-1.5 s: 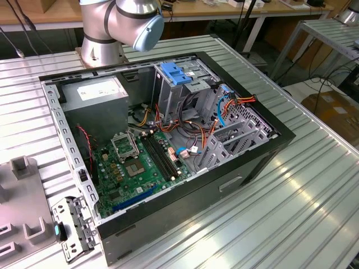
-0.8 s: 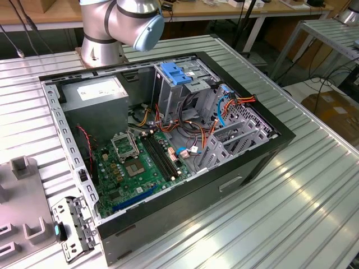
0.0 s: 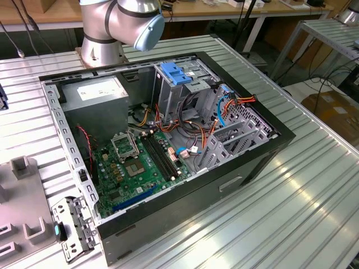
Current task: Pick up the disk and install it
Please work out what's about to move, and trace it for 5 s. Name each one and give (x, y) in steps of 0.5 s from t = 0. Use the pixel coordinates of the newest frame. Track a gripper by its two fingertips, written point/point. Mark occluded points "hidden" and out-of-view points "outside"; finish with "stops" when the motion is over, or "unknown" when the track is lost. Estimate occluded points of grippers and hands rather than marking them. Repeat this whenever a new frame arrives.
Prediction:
hard disk in blue caddy: (3, 99) (3, 97) (4, 96) (5, 93) (6, 89) (7, 84) (8, 79) (10, 74) (11, 68) (13, 65) (15, 63)

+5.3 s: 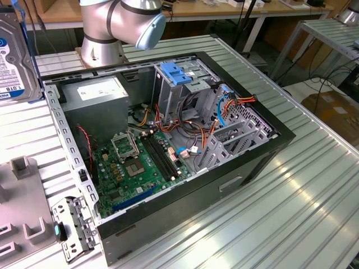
hard disk in blue caddy: (16, 62) (17, 61) (19, 61) (20, 60) (21, 61) (24, 62) (29, 61) (37, 60) (45, 59) (53, 58) (63, 56)
gripper: outside outside outside outside outside outside outside outside/(2, 50) (13, 37)/(16, 48) (25, 36)/(28, 47) (36, 35)/(40, 46)

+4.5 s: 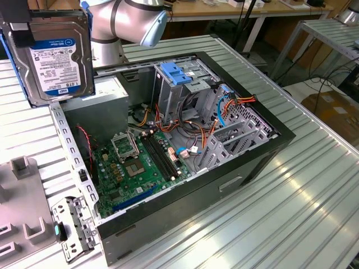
hard disk in blue caddy: (53, 58) (63, 56) (71, 55) (82, 54) (95, 53) (104, 52) (110, 51) (111, 51) (111, 51) (114, 50) (118, 50)
gripper: (25, 36)/(28, 47) (36, 35)/(40, 46) (49, 34)/(53, 44) (57, 33)/(62, 43) (73, 32)/(79, 42) (83, 31)/(88, 41) (89, 31)/(95, 40) (90, 31)/(95, 40) (90, 31)/(96, 40) (92, 30)/(98, 40) (97, 30)/(103, 39)

